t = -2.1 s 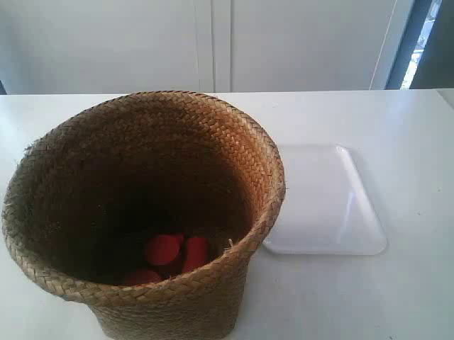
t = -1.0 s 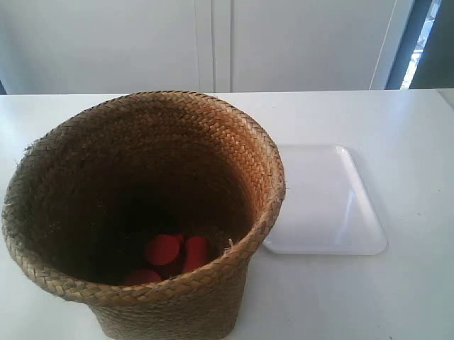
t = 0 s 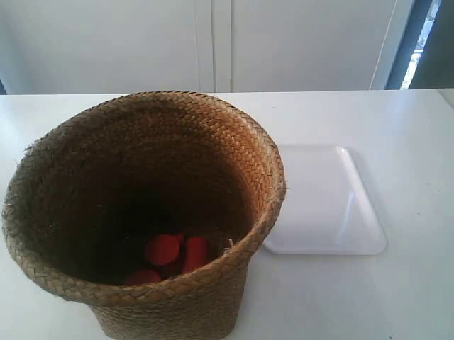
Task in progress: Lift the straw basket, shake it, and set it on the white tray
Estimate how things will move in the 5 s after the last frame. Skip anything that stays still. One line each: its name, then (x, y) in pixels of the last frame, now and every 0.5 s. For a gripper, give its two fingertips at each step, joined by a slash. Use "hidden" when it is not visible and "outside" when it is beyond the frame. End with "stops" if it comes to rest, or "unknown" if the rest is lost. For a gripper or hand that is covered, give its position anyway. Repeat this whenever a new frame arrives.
robot's left gripper: outside outside outside (0, 86)/(3, 86) (4, 72)/(7, 72) (16, 91)/(43, 86) (14, 99)/(42, 93) (14, 141)/(48, 135) (14, 172)/(47, 167) (14, 171)/(47, 166) (30, 176)/(62, 169)
robot's right gripper: outside outside (448, 103)/(449, 103) (420, 67)/(421, 67) (398, 36)/(399, 36) (317, 53)/(349, 62) (300, 106)/(344, 111) (299, 136)/(343, 140) (288, 128)/(332, 136) (239, 160)/(290, 163) (221, 180)/(271, 182)

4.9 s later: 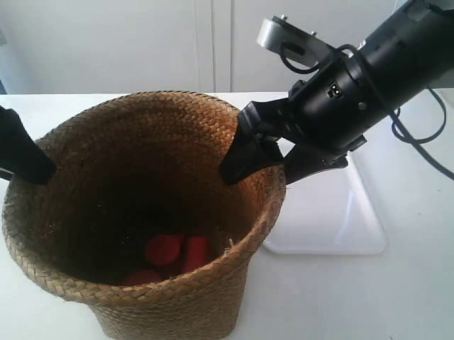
woven straw basket: (145, 212) (145, 212) (145, 212) (145, 212) (150, 209) (154, 153) (150, 113) (151, 102) (155, 121) (160, 137) (164, 152)
red cylinders: (169, 265) (169, 265) (169, 265) (169, 265) (171, 262) (178, 214) (173, 176) (174, 159) (177, 182) (179, 201) (180, 217)
robot's left gripper: (25, 174)/(57, 169) (44, 184)/(76, 177) (49, 188)/(83, 184) (58, 191)/(92, 186) (78, 190)/(88, 187) (80, 141)/(90, 138) (64, 106)/(74, 104) (65, 81)/(76, 80) (78, 106)/(89, 105) (81, 123)/(92, 122) (96, 140)/(106, 139)
robot's right gripper: (221, 177)/(272, 179) (219, 180)/(269, 182) (222, 184)/(269, 186) (222, 190)/(268, 192) (237, 190)/(249, 191) (242, 133)/(252, 133) (235, 113)/(244, 113) (240, 90)/(249, 89) (245, 118)/(255, 116) (248, 137)/(258, 135) (249, 158)/(258, 156)

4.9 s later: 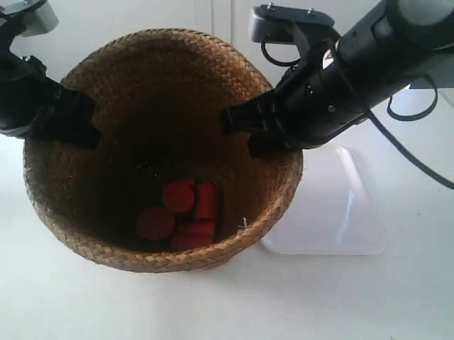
woven straw basket: (164, 151) (165, 157) (164, 156) (163, 155) (169, 157) (166, 160) (162, 160) (166, 164) (172, 137) (170, 175) (165, 165)
red cylinders: (180, 215) (180, 221) (180, 219) (179, 219) (193, 220) (188, 225) (180, 229) (182, 231) (206, 196) (197, 230) (185, 227)
robot's left gripper: (93, 136)/(104, 135) (95, 142)/(105, 141) (94, 141)/(105, 140) (94, 142)/(104, 141) (99, 126)/(109, 124) (87, 106)/(97, 105) (84, 97)/(95, 96) (92, 84)/(102, 83) (101, 89)/(111, 87) (113, 161)/(123, 160) (91, 152)/(102, 151)
robot's right gripper: (248, 153)/(257, 152) (252, 161)/(261, 160) (251, 157)/(260, 156) (250, 158)/(259, 156) (263, 135)/(273, 134) (263, 119)/(273, 119) (255, 110)/(265, 110) (263, 100)/(273, 100) (253, 86)/(264, 86) (256, 165)/(266, 164) (265, 152)/(275, 151)

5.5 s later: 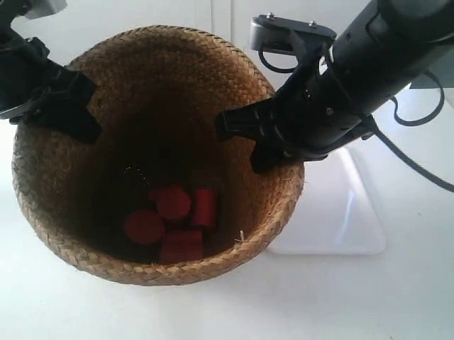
woven straw basket: (159, 156) (162, 174) (161, 162) (161, 142) (158, 129) (153, 119) (148, 110) (146, 147) (136, 166) (134, 127) (158, 140)
red cylinders: (173, 224) (176, 244) (177, 235) (181, 212) (181, 198) (179, 188) (177, 179) (167, 220) (160, 235) (169, 206) (180, 218)
robot's left gripper: (94, 131)/(105, 130) (82, 120)/(92, 118) (93, 136)/(103, 135) (91, 123)/(101, 122) (95, 133)/(105, 133) (81, 102)/(91, 102) (66, 87)/(77, 87) (81, 133)/(91, 133) (79, 142)/(89, 142) (49, 73)/(60, 73) (79, 127)/(89, 127)
robot's right gripper: (251, 169)/(261, 168) (262, 137)/(273, 137) (260, 163)/(270, 163) (251, 144)/(261, 143) (248, 154)/(257, 153) (249, 117)/(259, 116) (241, 98)/(252, 97) (237, 146)/(247, 145) (223, 165)/(232, 163) (234, 82)/(245, 81) (234, 141)/(244, 139)

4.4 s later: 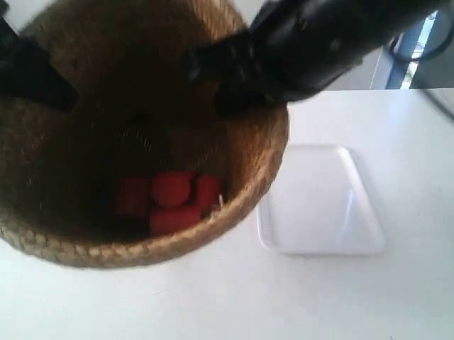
woven straw basket: (132, 123) (144, 144) (212, 121) (278, 100) (324, 92) (331, 108) (332, 111) (331, 113) (333, 114) (336, 115) (338, 115)
red cylinders: (169, 202) (170, 222) (218, 200) (266, 178) (306, 168) (315, 175) (317, 179) (315, 181) (316, 181) hidden hidden
robot's left gripper: (66, 92)/(76, 92) (77, 130)/(87, 130) (115, 61)/(124, 58) (203, 93)/(213, 92) (254, 86)/(265, 83) (275, 94)/(285, 90) (271, 105)/(281, 101) (271, 106)/(281, 103) (272, 106)/(282, 103) (268, 106)/(288, 100) (263, 104)/(303, 92)
robot's right gripper: (214, 106)/(225, 105) (235, 144)/(245, 141) (289, 88)/(299, 86) (354, 108)/(364, 107) (381, 88)/(390, 87) (378, 90)/(387, 89) (375, 103)/(384, 102) (381, 102)/(390, 100) (381, 105)/(389, 103) (375, 108)/(397, 105) (362, 111)/(407, 104)

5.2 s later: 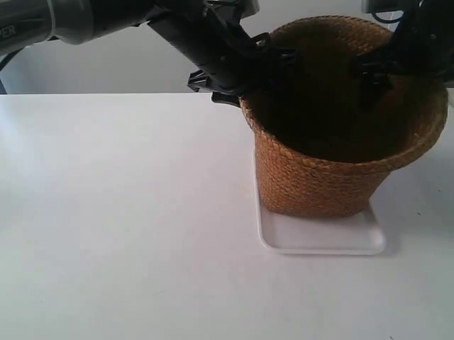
robot's left gripper: (262, 104)/(305, 91) (262, 100)/(305, 88) (250, 90)/(293, 81) (248, 87)/(291, 79) (242, 48)/(288, 40) outside (106, 103)/(109, 103) (101, 113)/(104, 113) (50, 107)/(54, 107) outside outside
robot's right gripper: (361, 110)/(407, 102) (360, 106)/(406, 98) (370, 103)/(417, 92) (363, 93)/(419, 80) (371, 61)/(430, 48) outside outside outside stops

